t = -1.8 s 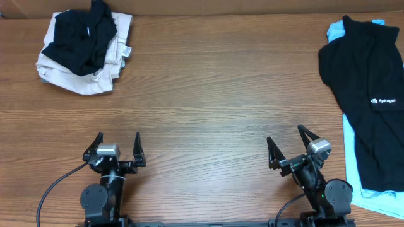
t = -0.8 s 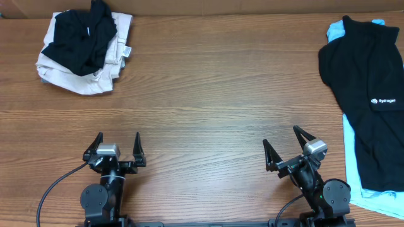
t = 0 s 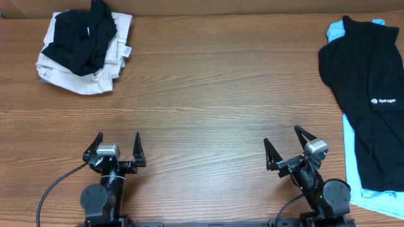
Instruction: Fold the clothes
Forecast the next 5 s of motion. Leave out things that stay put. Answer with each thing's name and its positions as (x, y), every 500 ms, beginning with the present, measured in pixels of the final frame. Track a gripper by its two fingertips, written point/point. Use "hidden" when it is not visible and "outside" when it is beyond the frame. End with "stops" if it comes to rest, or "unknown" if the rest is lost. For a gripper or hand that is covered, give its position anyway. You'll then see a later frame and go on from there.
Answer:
robot's left gripper: (103, 134)/(137, 133) (103, 134)/(137, 133) (106, 132)/(140, 133) (108, 130)/(144, 136) (95, 112)/(134, 115) (92, 83)/(131, 83) (110, 82)/(139, 78) (110, 75)/(141, 72) (113, 73)/(145, 72) (112, 72)/(144, 72) (110, 68)/(143, 68)
robot's right gripper: (266, 139)/(295, 127) (269, 137)/(299, 126) (266, 139)/(296, 127) (276, 134)/(308, 119) (279, 95)/(315, 85) (267, 66)/(300, 64) (297, 63)/(323, 70) (312, 71)/(331, 78) (326, 70)/(335, 73) (318, 74)/(329, 78) (317, 75)/(329, 81)

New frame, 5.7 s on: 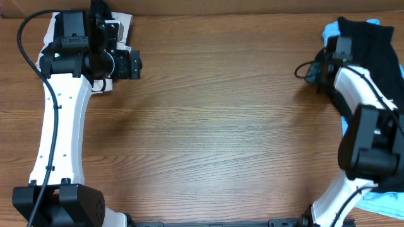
black shirt with white logo: (369, 100) (335, 90) (290, 100) (235, 137) stops
light blue shirt: (372, 119) (342, 110) (342, 110) (342, 110) (342, 110) (342, 110) (343, 111) (352, 114) (366, 120) stops
robot's left gripper: (111, 65)/(141, 65) (108, 62)/(140, 62) (104, 62)/(137, 61) (92, 65)/(125, 62) (96, 67)/(130, 65) (103, 64)/(136, 64) (103, 66)/(136, 65) (103, 66)/(136, 65) (103, 66)/(136, 65) (95, 62)/(131, 61) (83, 98)/(123, 92)
robot's right gripper: (317, 78)/(317, 78) (326, 30)/(327, 30) (245, 69)/(245, 69) (208, 87)/(232, 78) (291, 42)/(318, 48) (291, 70)/(313, 76) (288, 76)/(308, 82) (319, 68)/(337, 79) (360, 75)/(374, 92) (388, 50)/(399, 72) outside

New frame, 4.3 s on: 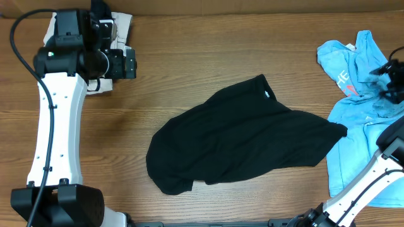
black shirt with white logo: (235, 137) (235, 137) (235, 137) (235, 137) (235, 137) (235, 137) (245, 134) (245, 119) (234, 112) (227, 113) (226, 113)
robot's left gripper: (102, 66)/(135, 65) (84, 78)/(124, 73) (90, 133)/(130, 126) (146, 169)/(176, 165) (158, 192)/(181, 186) (158, 196)/(180, 191) (171, 180)/(173, 180) (172, 88)/(173, 88) (169, 73)/(169, 73) stops
robot's right gripper: (372, 72)/(382, 91) outside (365, 85)/(390, 102) (325, 107)/(348, 121) (322, 106)/(344, 119) (322, 106)/(345, 119) (323, 106)/(346, 118) (322, 106)/(345, 119) (277, 121)/(297, 124) (218, 143)/(238, 136) (224, 138)/(225, 138)

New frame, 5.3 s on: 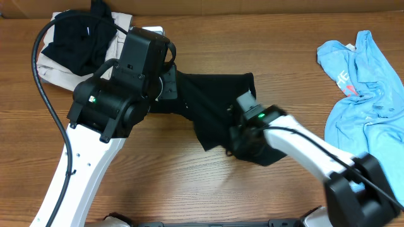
black shirt with white logo: (224, 113) (219, 120) (214, 127) (220, 123) (216, 117) (216, 117) (216, 117) (216, 117) (223, 112) (238, 103) (255, 72)
robot's left gripper: (160, 72)/(160, 72) (135, 92)/(135, 92) (140, 87)/(140, 87) (156, 84)/(156, 84) (158, 79)/(158, 79) (158, 78)/(159, 78) (158, 78)/(159, 78) (158, 78)/(159, 78) (157, 79)/(157, 79) (148, 59)/(148, 59) (117, 32)/(117, 32)
robot's right gripper: (243, 141)/(243, 141) (276, 161)/(277, 161) (268, 129)/(269, 129) (287, 96)/(292, 98) (262, 106)/(282, 110) (249, 132)/(264, 136) (251, 135)/(262, 138) (251, 131)/(259, 134) (256, 131)/(257, 131) (331, 57)/(331, 58) outside

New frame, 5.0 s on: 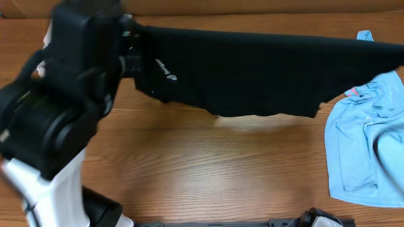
black shirt with white logo: (256, 69) (218, 131) (215, 140) (238, 52) (233, 13) (220, 37) (233, 59) (235, 75) (233, 90) (235, 101) (235, 103)
robot's left gripper: (114, 32)/(115, 32) (44, 81)/(44, 81) (57, 75)/(57, 75) outside outside (148, 52)/(148, 52) (171, 83)/(171, 83) (165, 118)/(166, 118) (162, 142)/(162, 142) (155, 143)/(156, 143) (164, 121)/(165, 121)
robot's right gripper: outside outside outside outside outside (314, 51)/(314, 51) (319, 95)/(319, 95) (318, 136)/(318, 136) (310, 152)/(310, 152) (317, 168)/(317, 168) (317, 160)/(317, 160)

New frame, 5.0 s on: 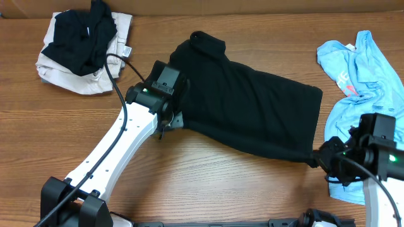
robot's left gripper: (164, 121)/(165, 121) (168, 96)/(168, 96) (173, 95)/(175, 94) (158, 96)/(187, 95) (164, 35)/(200, 43) (142, 87)/(168, 90) (173, 97)/(173, 97) (182, 90)/(182, 90) (162, 84)/(169, 84) (162, 22)/(192, 25) (179, 36)/(205, 41)
robot's right gripper: (317, 160)/(317, 160) (318, 136)/(318, 137) (315, 125)/(315, 125) (305, 115)/(322, 132) (312, 74)/(335, 86) (287, 87)/(310, 94) (284, 91)/(306, 98) (284, 91)/(306, 98) (284, 89)/(305, 96) (288, 81)/(312, 87) (293, 83)/(319, 90)

